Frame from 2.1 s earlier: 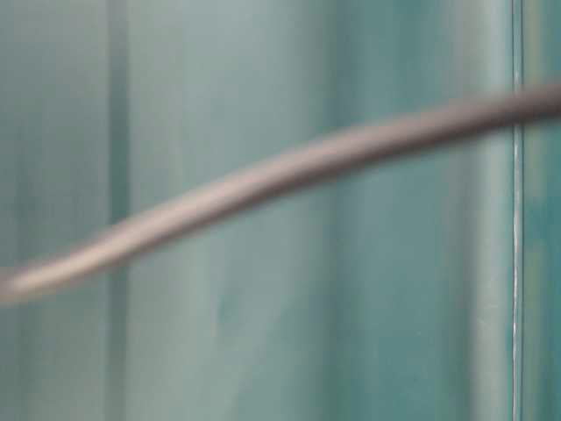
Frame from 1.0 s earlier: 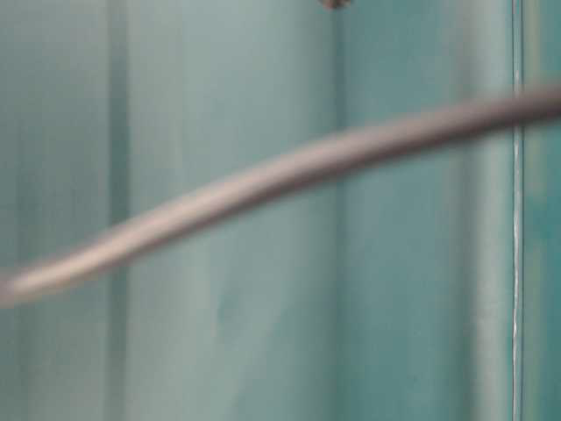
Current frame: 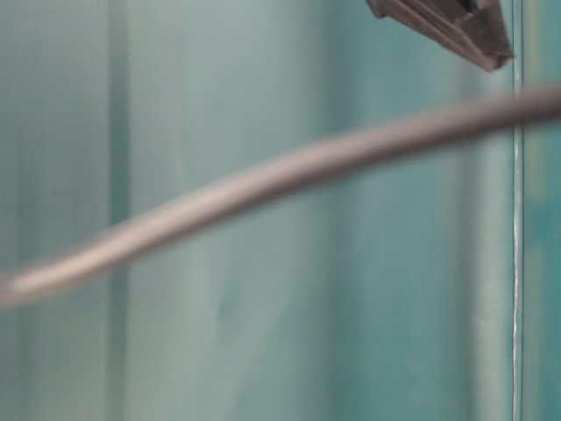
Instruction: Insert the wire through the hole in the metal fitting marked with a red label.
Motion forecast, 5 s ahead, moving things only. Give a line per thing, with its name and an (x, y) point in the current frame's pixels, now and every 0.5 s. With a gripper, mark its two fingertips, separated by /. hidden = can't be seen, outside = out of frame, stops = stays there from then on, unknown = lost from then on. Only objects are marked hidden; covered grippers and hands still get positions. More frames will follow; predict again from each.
left gripper: (492, 70)/(509, 58) (526, 95)/(552, 65) (559, 89)/(559, 60) outside outside outside outside outside outside outside outside

